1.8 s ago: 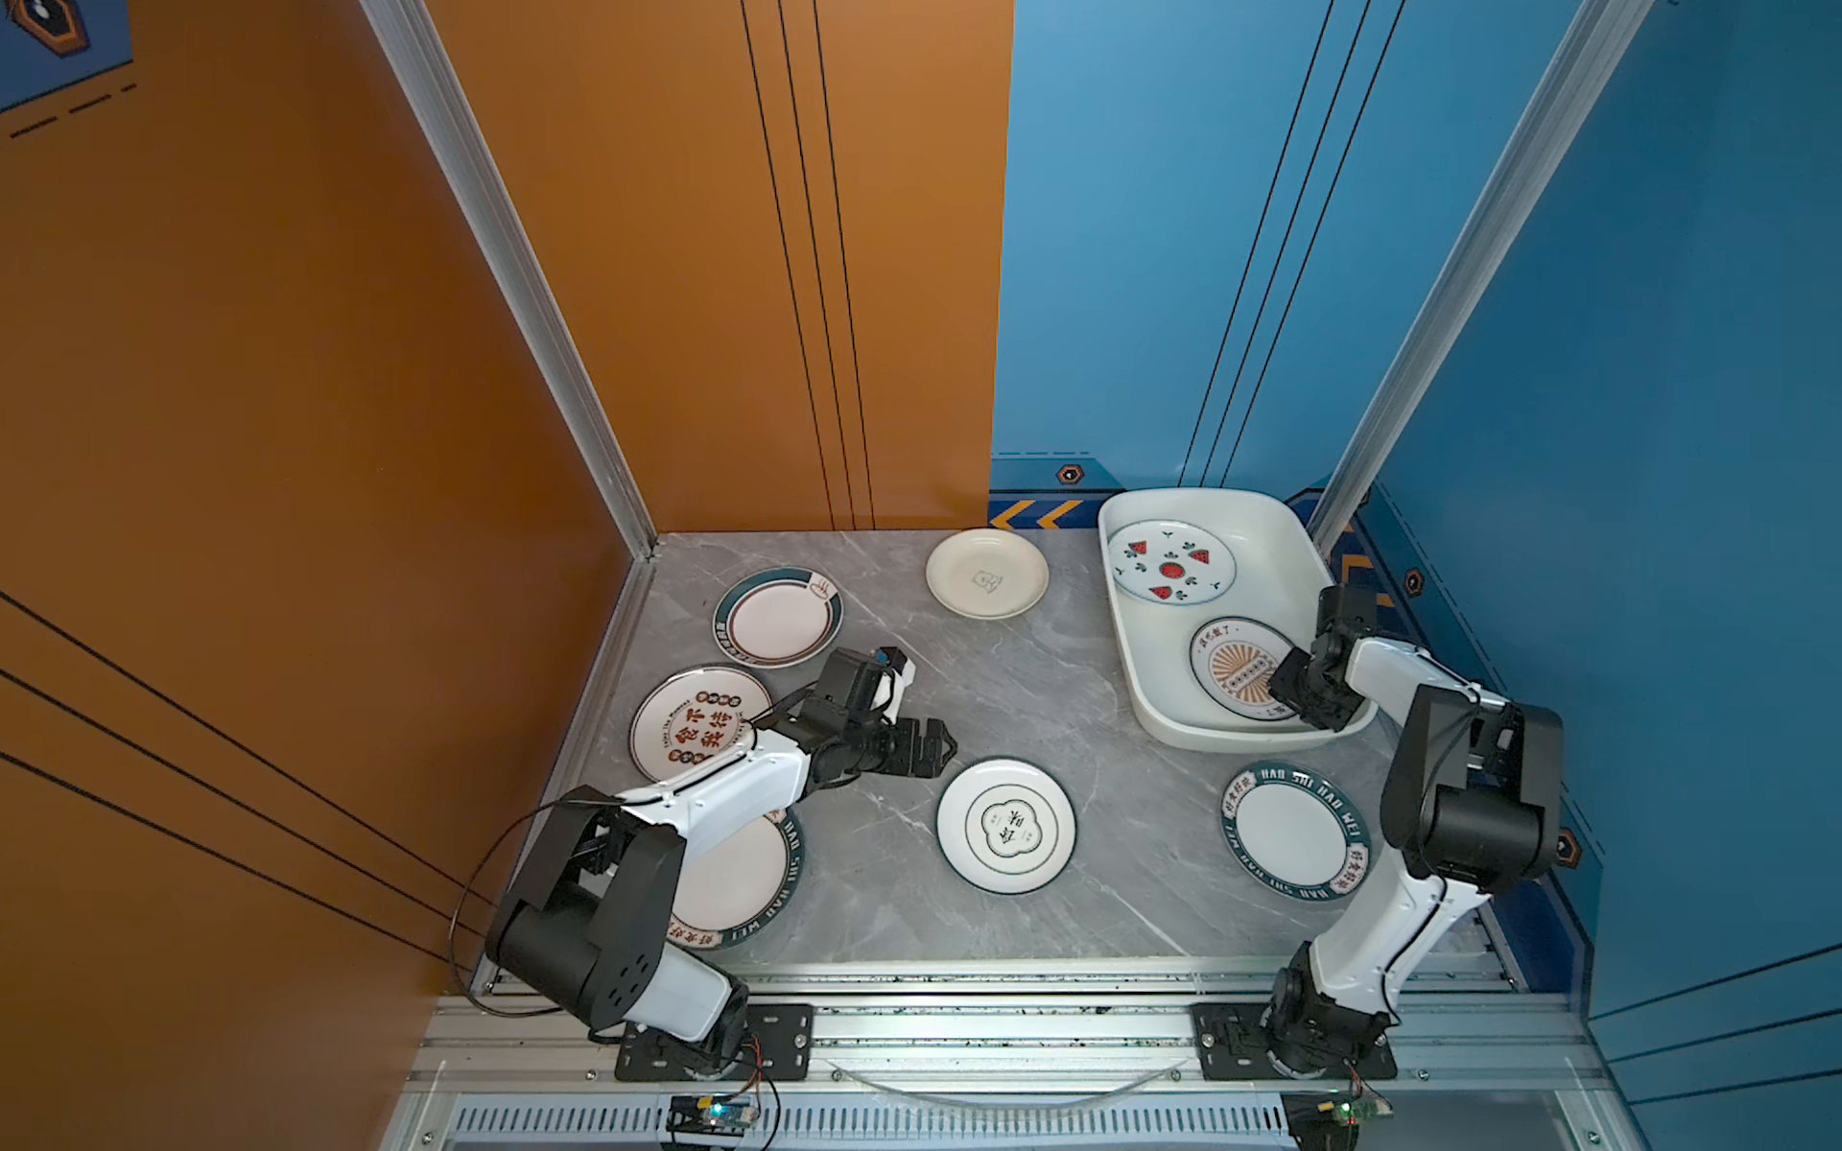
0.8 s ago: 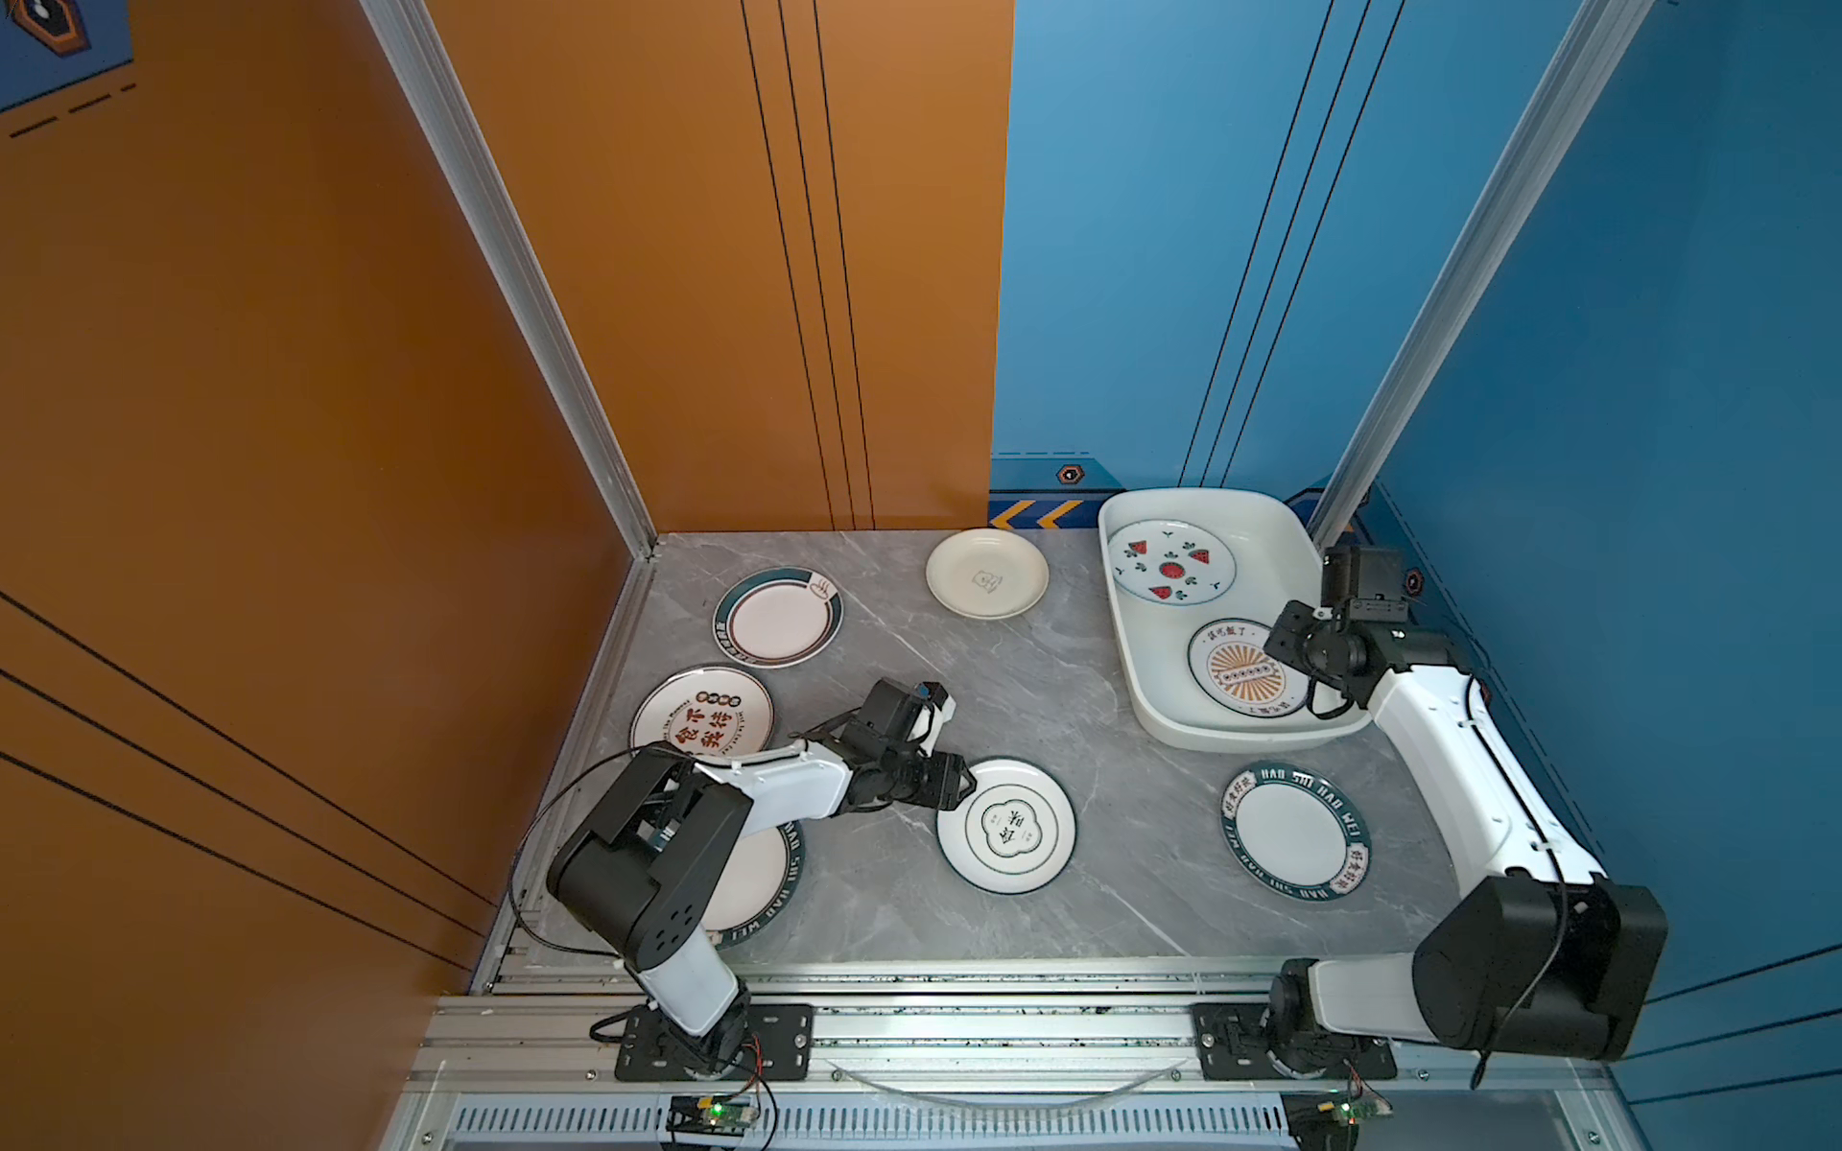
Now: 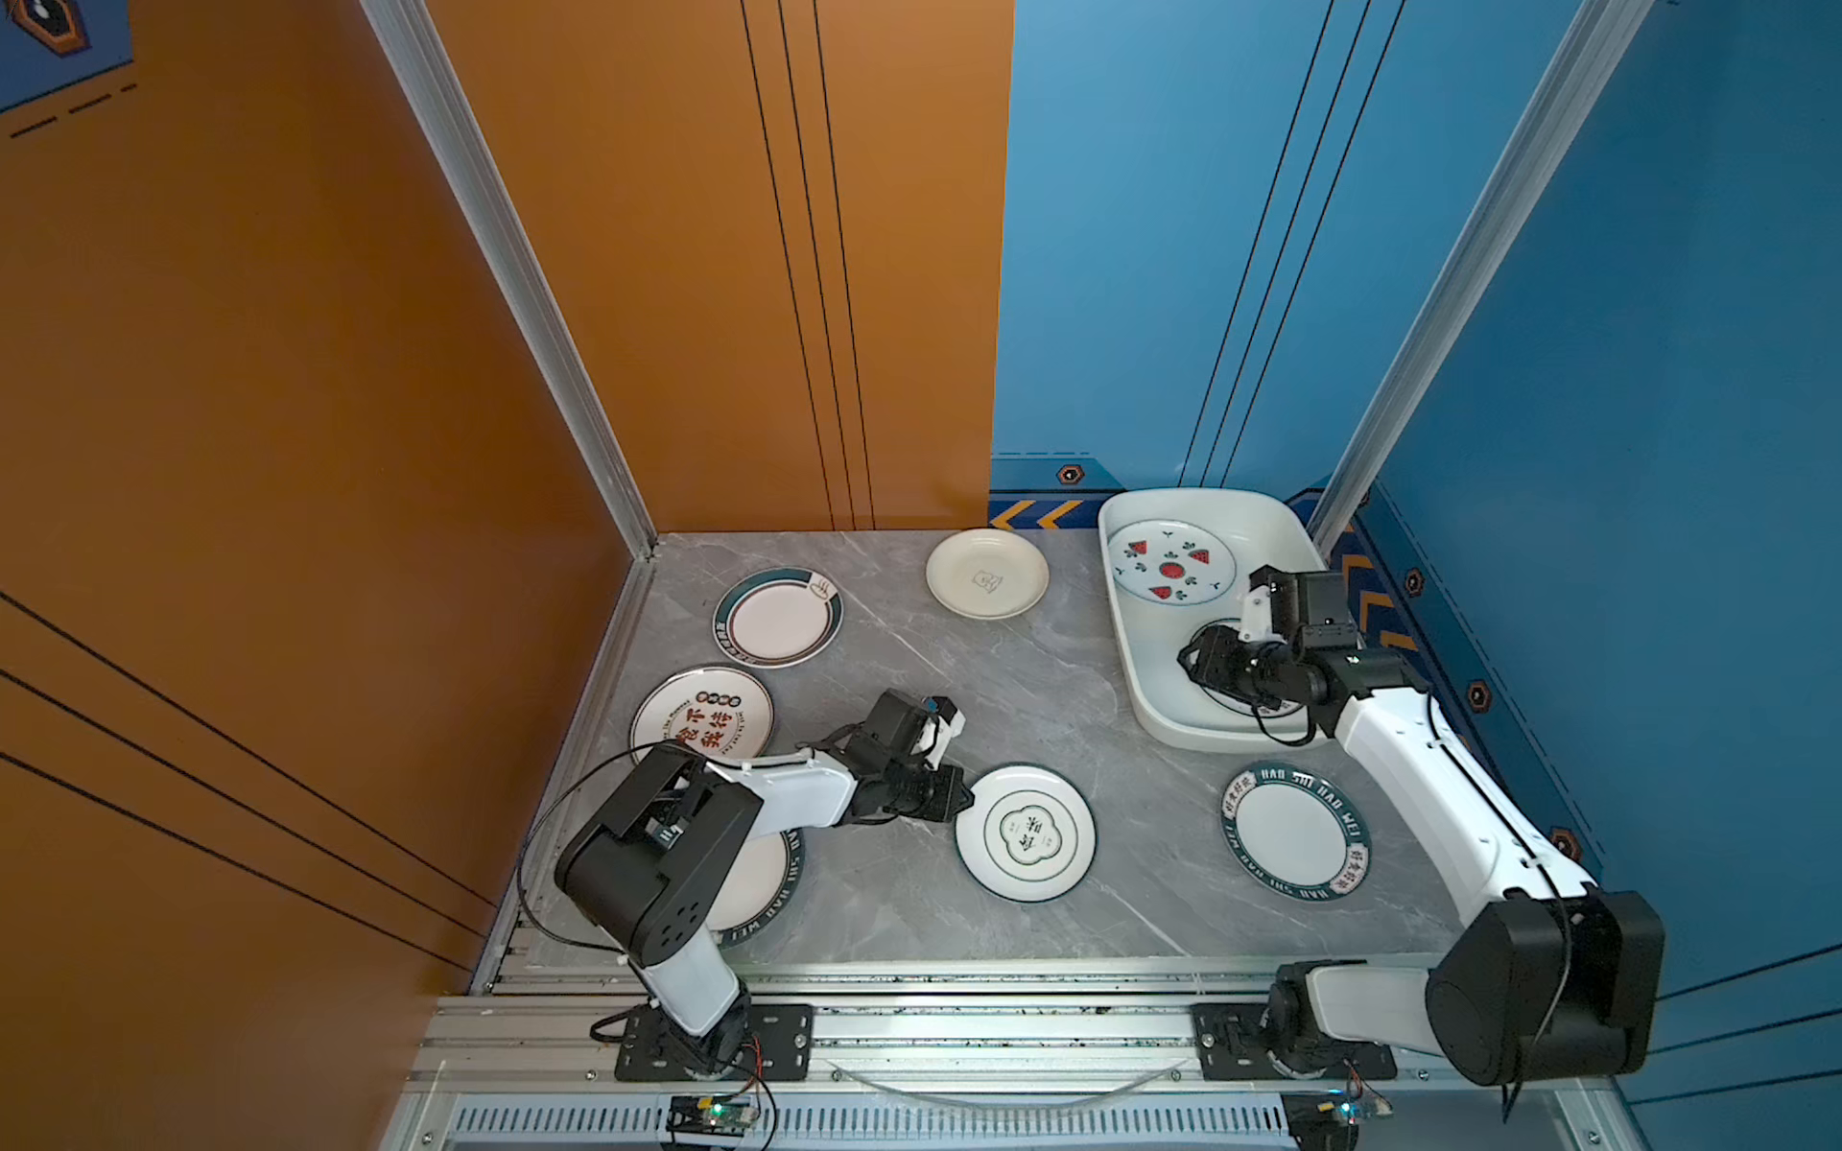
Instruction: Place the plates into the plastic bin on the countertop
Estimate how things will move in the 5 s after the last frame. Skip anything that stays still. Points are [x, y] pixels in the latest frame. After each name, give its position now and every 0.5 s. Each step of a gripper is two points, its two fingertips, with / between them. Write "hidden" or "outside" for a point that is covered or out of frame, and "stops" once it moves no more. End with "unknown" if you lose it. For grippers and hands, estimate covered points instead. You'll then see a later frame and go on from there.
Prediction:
white plate with black rings: [1025, 832] [1006, 800] [990, 761] [983, 727] [983, 714] [982, 706] [1018, 682] [1159, 641] [1266, 666] stops
robot's left gripper: [967, 802]/[972, 803] [959, 785]/[962, 785] [930, 729]/[933, 729] [917, 693]/[919, 693] [918, 691]/[921, 690] [918, 688]/[920, 687] [908, 687]/[936, 681] [906, 692]/[954, 686] [916, 706]/[964, 700] stops
robot's right gripper: [1180, 656]/[1208, 668] [1122, 675]/[1147, 684] [1072, 713]/[1099, 718] [1039, 723]/[1065, 726] [1012, 714]/[1032, 720] [1002, 692]/[1006, 695] [1016, 674]/[1020, 677] [1207, 633]/[1213, 637] [1289, 665]/[1295, 670] [1295, 651]/[1300, 657] [1299, 662]/[1314, 677]

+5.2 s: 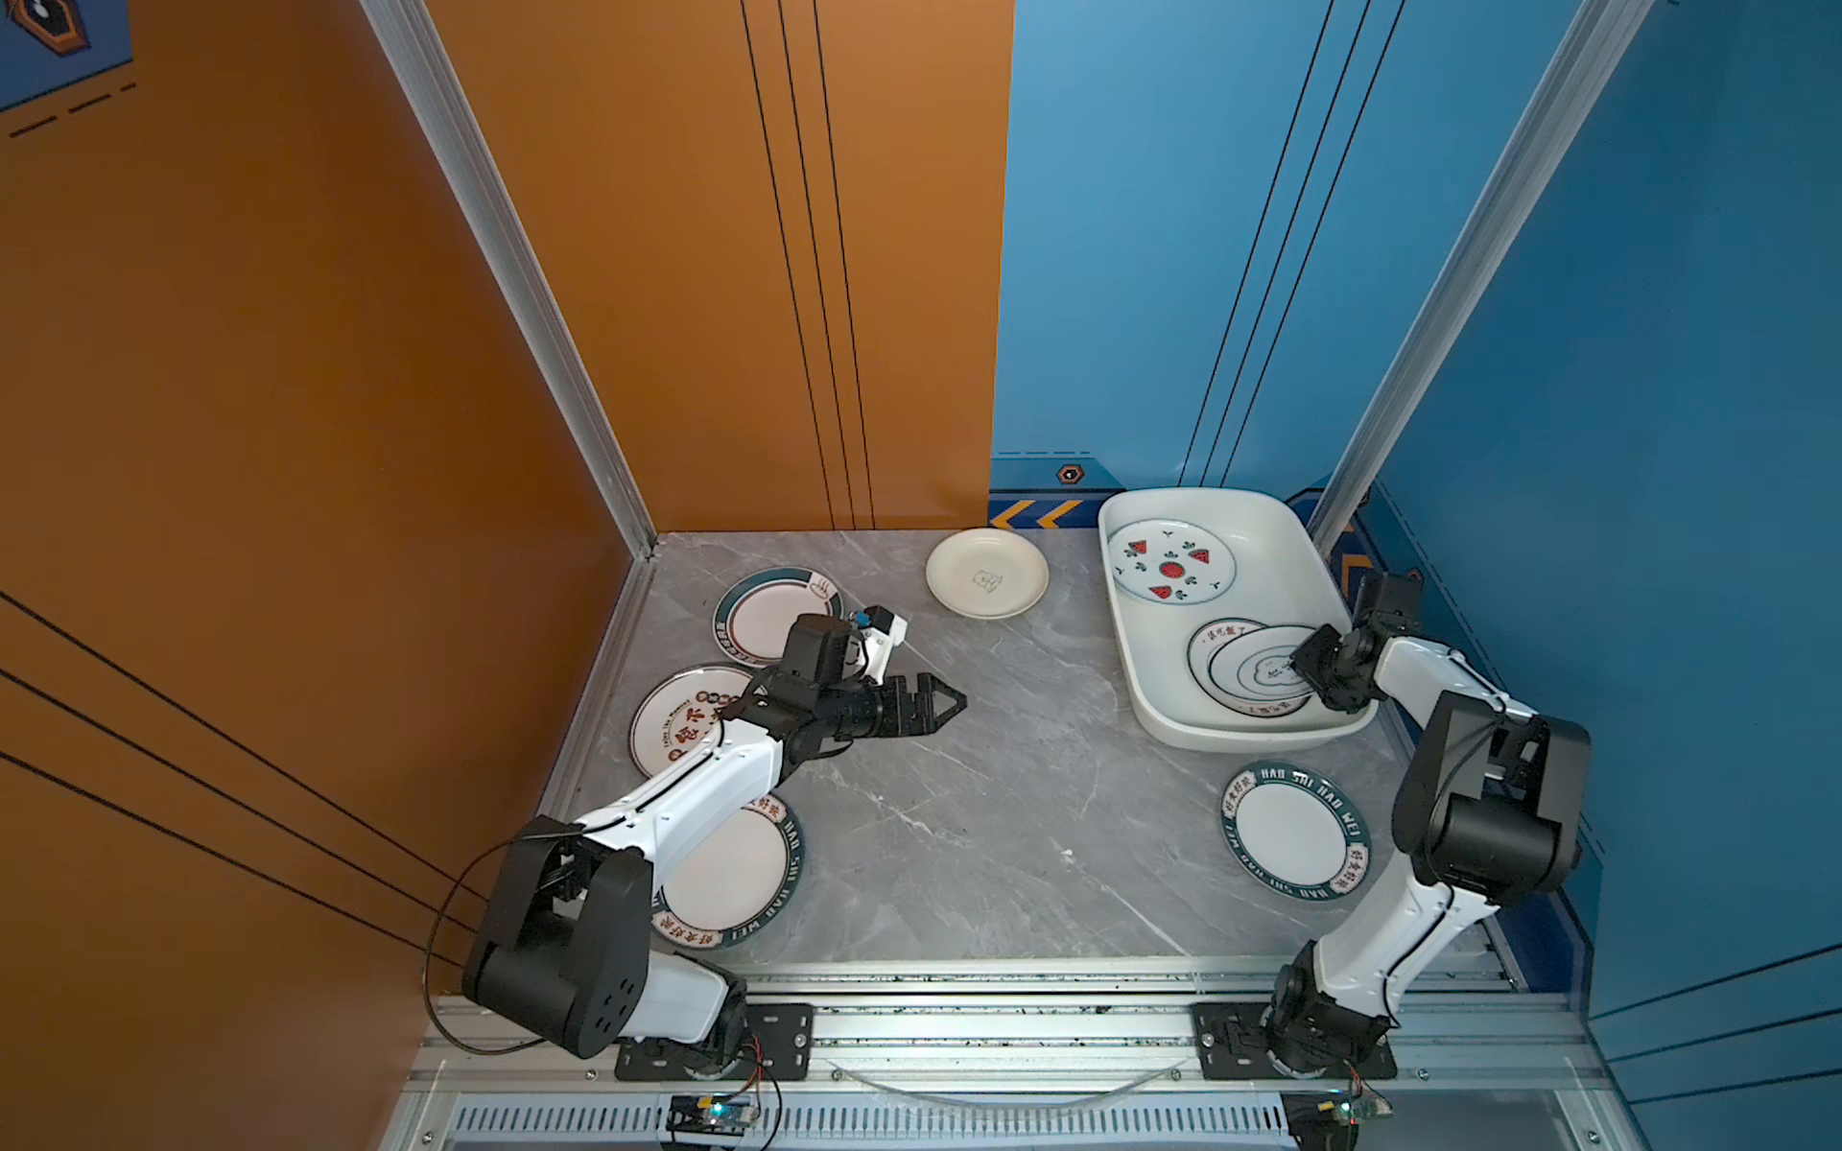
robot's left gripper: [917, 708]/[965, 703] [917, 708]/[965, 703] [917, 708]/[965, 704] [917, 708]/[965, 704] [917, 708]/[965, 704] [932, 716]/[982, 717] [1087, 787]/[1144, 800] [1176, 805]/[1233, 810] [1239, 821]/[1270, 823] stops
robot's right gripper: [1299, 666]/[1316, 683] [1293, 671]/[1316, 691] [1288, 670]/[1314, 690] [1284, 677]/[1314, 700] [1277, 683]/[1308, 707] [1296, 654]/[1332, 676] [1331, 608]/[1372, 633] [1329, 631]/[1369, 656] stops

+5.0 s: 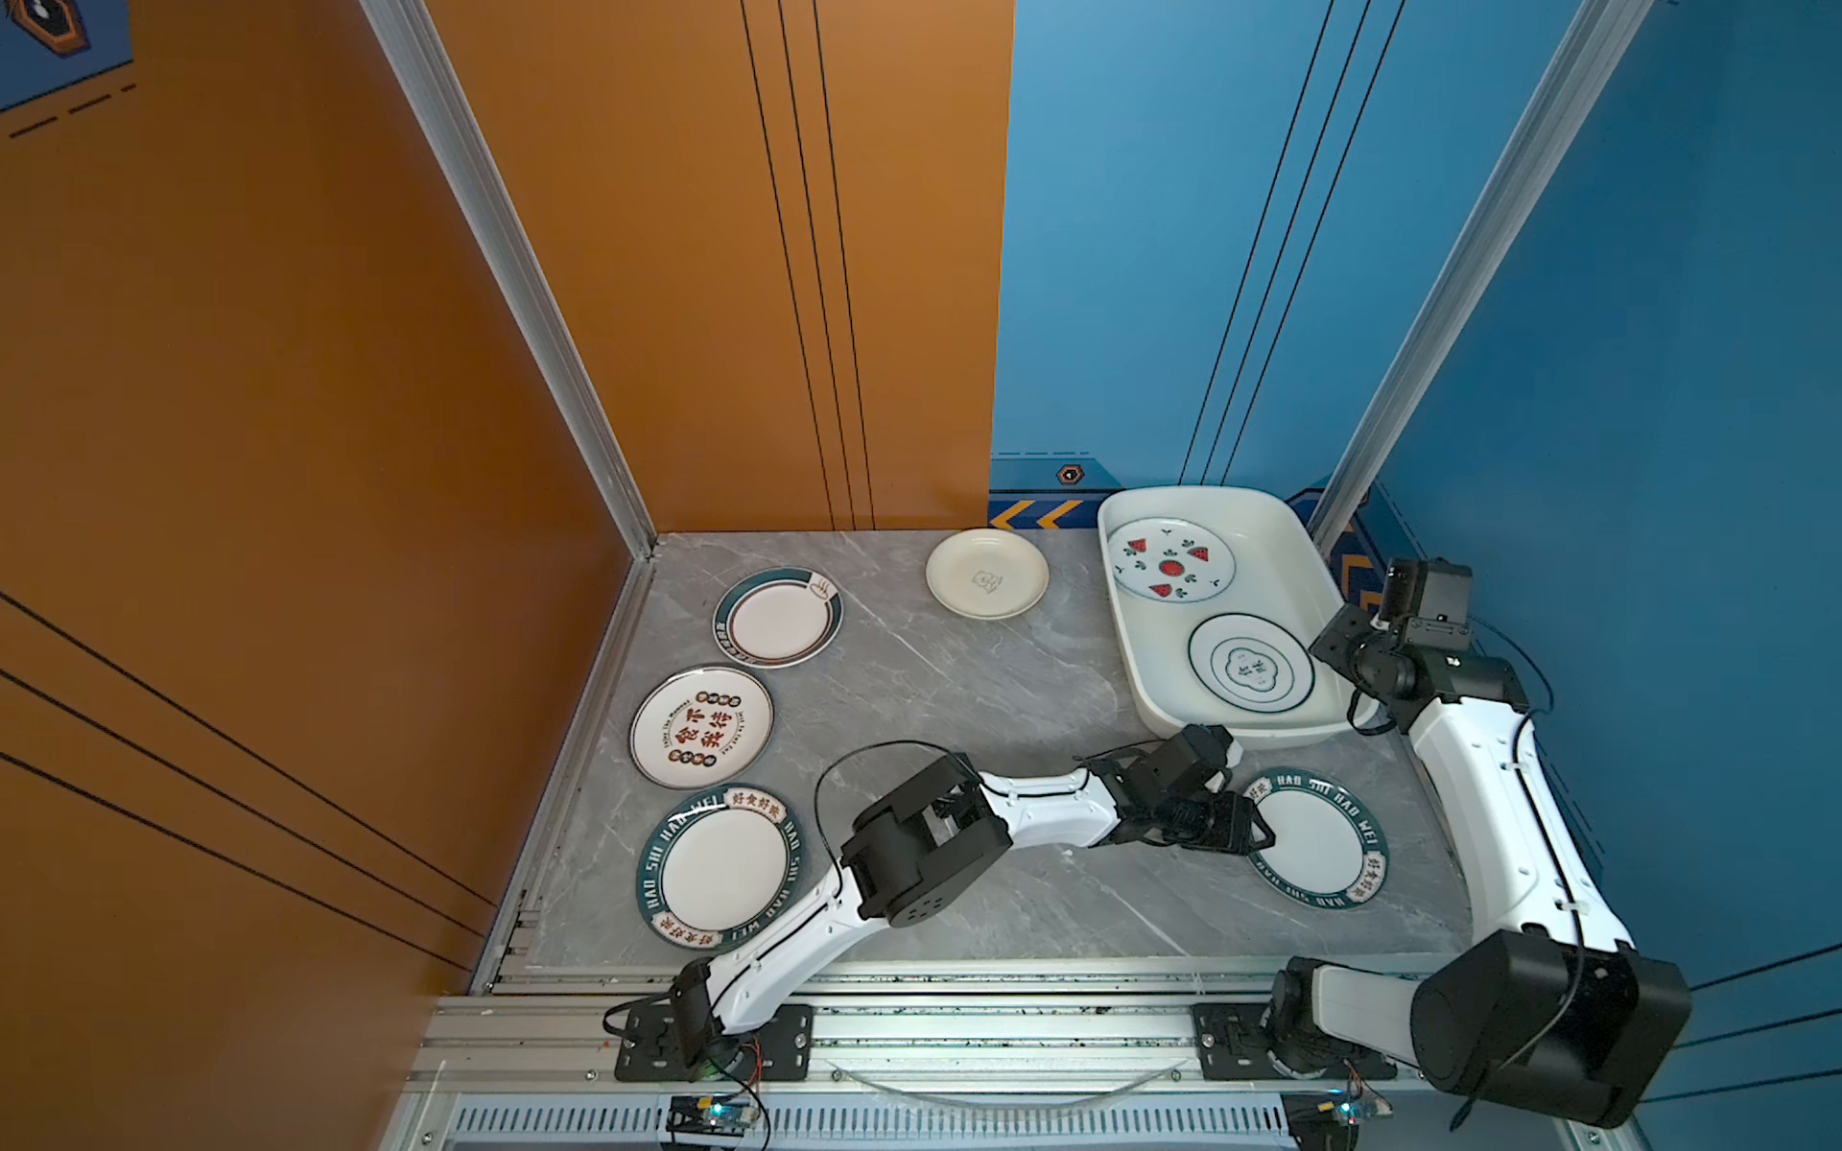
plate with lettered green rim: [1312, 837] [1312, 837] [1324, 849] [1275, 852] [1134, 806] [1027, 700] [1007, 674] [1004, 672] [1035, 647] [1173, 619] [1259, 640]
robot's left gripper: [1238, 835]/[1272, 838] [1244, 843]/[1255, 843] [1251, 843]/[1255, 843] [1205, 846]/[1208, 846] [1079, 823]/[1082, 823] [957, 709]/[959, 708] [944, 699]/[947, 698] [942, 694]/[945, 692] [927, 700]/[966, 685] [870, 715]/[928, 696] [807, 727]/[863, 698]
robot's right gripper: [1328, 633]/[1367, 659] [1325, 637]/[1364, 662] [1325, 637]/[1364, 663] [1322, 636]/[1361, 662] [1231, 617]/[1271, 639] [1111, 645]/[1148, 659] [1039, 670]/[1067, 675] [1027, 670]/[1032, 671] [1045, 655]/[1049, 657] [1209, 613]/[1214, 617] [1290, 646]/[1295, 651]

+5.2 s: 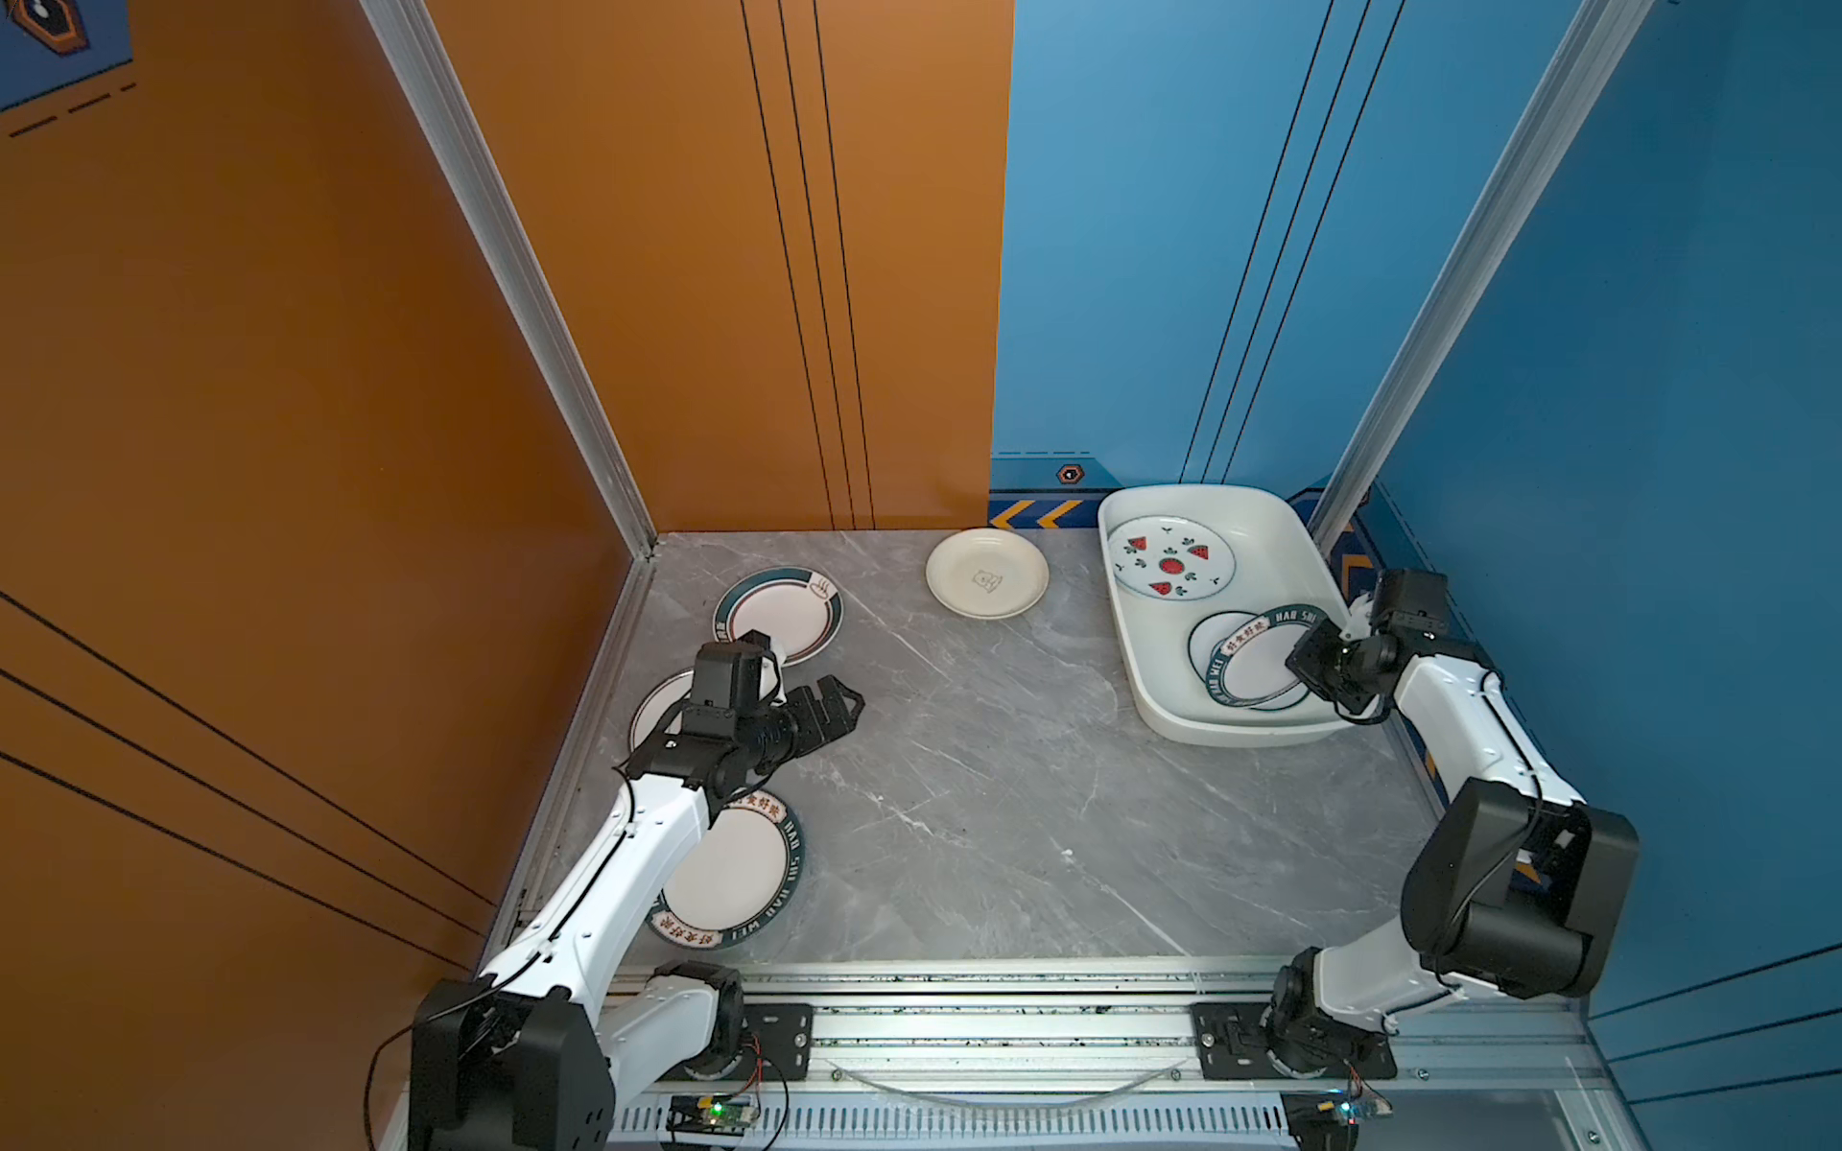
white plate with red characters: [702, 725] [702, 725] [702, 725] [702, 725] [702, 725] [702, 725] [702, 725] [724, 719] [760, 709] [796, 698] [847, 680]
robot's left gripper: [804, 732]/[860, 701] [795, 736]/[848, 704] [780, 733]/[832, 699] [744, 749]/[796, 708] [693, 775]/[744, 725] [630, 810]/[674, 746] [646, 799]/[674, 750] [670, 778]/[676, 766] [674, 752]/[676, 748] [725, 739]/[727, 736] [818, 697]/[820, 695]
robot's right gripper: [1290, 664]/[1295, 669] [1290, 663]/[1297, 670] [1282, 677]/[1304, 698] [1286, 675]/[1315, 699] [1287, 667]/[1323, 687] [1241, 638]/[1278, 655] [1223, 637]/[1259, 653] [1211, 637]/[1246, 651] [1191, 632]/[1225, 645] [1066, 619]/[1100, 633] [959, 649]/[985, 662]

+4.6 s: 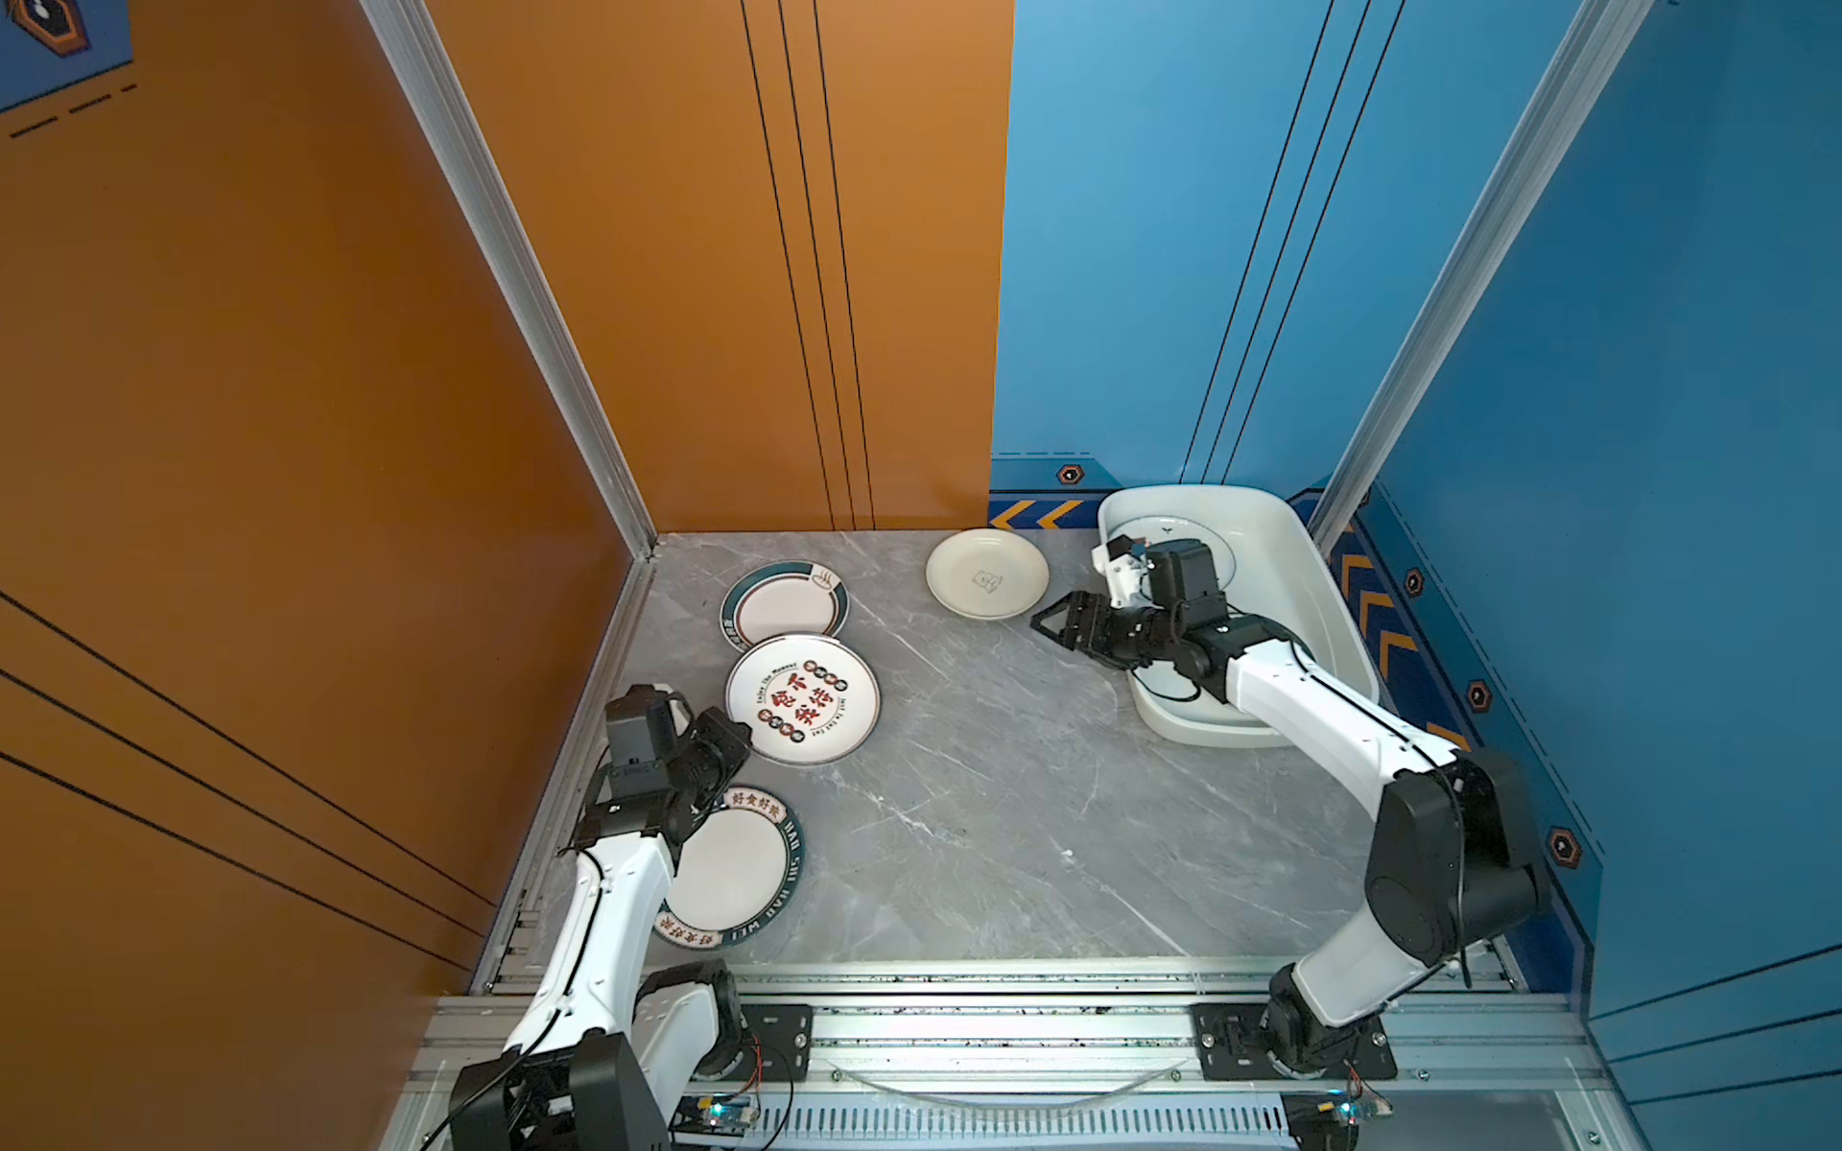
white plate with red characters: [803, 696] [858, 676] [913, 656] [966, 620] [1120, 531] [1195, 520] [1189, 544] [1178, 551] stops
cream plate: [987, 573] [987, 573] [987, 573] [987, 573] [987, 573] [987, 573] [987, 573] [987, 573] [992, 580] [995, 604] [989, 629]
robot's left gripper: [747, 731]/[749, 728] [831, 697]/[833, 695] [874, 680]/[877, 678] [875, 675]/[898, 655] [900, 625]/[949, 596] [913, 614]/[960, 586] [918, 617]/[965, 590] [932, 606]/[960, 589] [942, 604]/[948, 600] [942, 612]/[944, 611] [925, 628]/[928, 627]
robot's right gripper: [1031, 622]/[1063, 637] [956, 650]/[981, 663] [952, 659]/[966, 670] [968, 645]/[971, 647] [1197, 521]/[1200, 525] [1213, 542]/[1216, 546] [1208, 555]/[1211, 560] [1195, 564]/[1209, 578] [1193, 571]/[1216, 588] [1216, 551]/[1250, 572] [1075, 603]/[1112, 622]

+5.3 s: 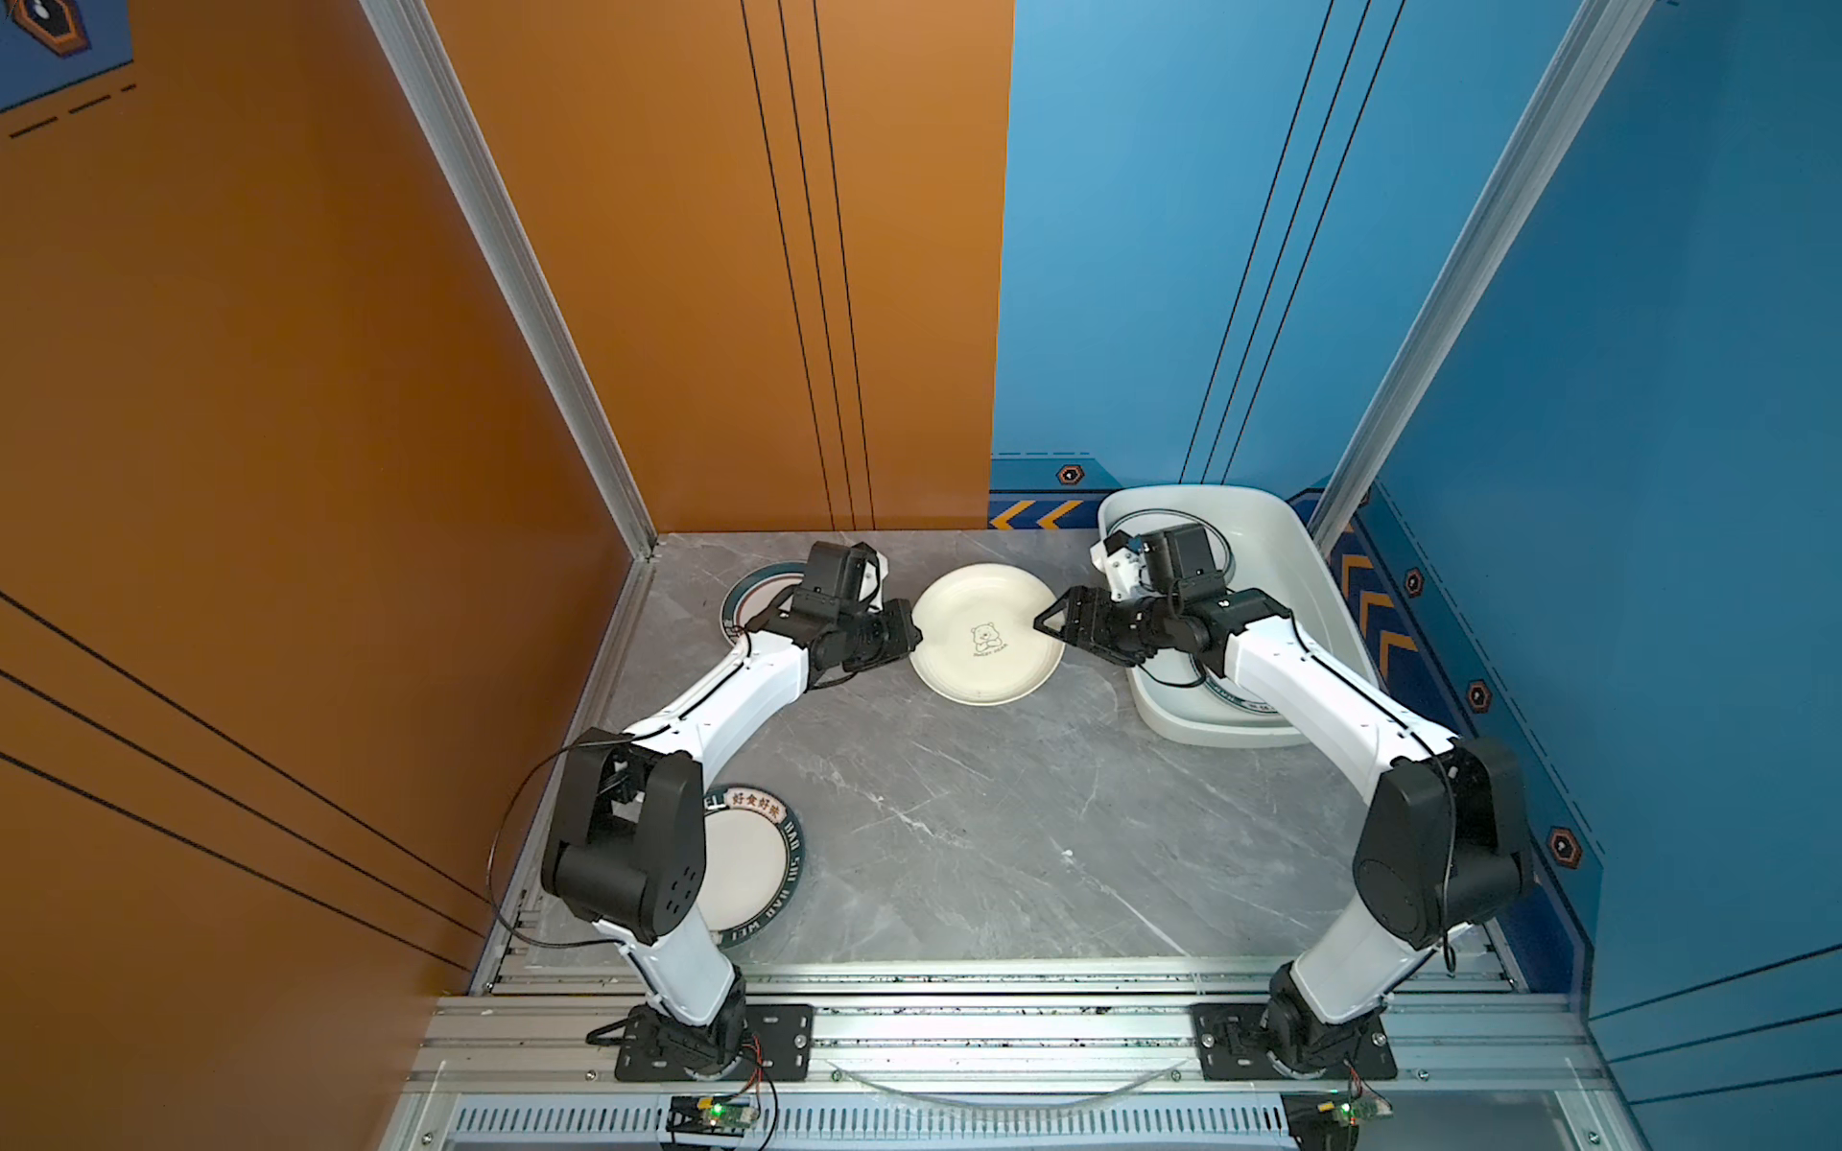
cream plate: [987, 633] [981, 630] [1030, 599] [1193, 517] [1203, 531] [1183, 547] stops
robot's left gripper: [919, 636]/[921, 636] [918, 635]/[921, 635] [864, 635]/[914, 620] [730, 688]/[777, 653] [727, 701]/[769, 665] [726, 697]/[764, 661] [727, 689]/[764, 653] [728, 671]/[763, 637] [736, 656]/[767, 626] [751, 646]/[760, 636] [767, 645]/[771, 640]
robot's right gripper: [1035, 624]/[1072, 639] [1014, 642]/[1021, 645] [1064, 610]/[1070, 614] [1244, 524]/[1250, 531] [1219, 556]/[1223, 563] [1203, 557]/[1214, 573] [1204, 568]/[1224, 591] [1265, 538]/[1293, 563] [1253, 575]/[1281, 599] [1243, 581]/[1270, 604] [1211, 582]/[1236, 604]

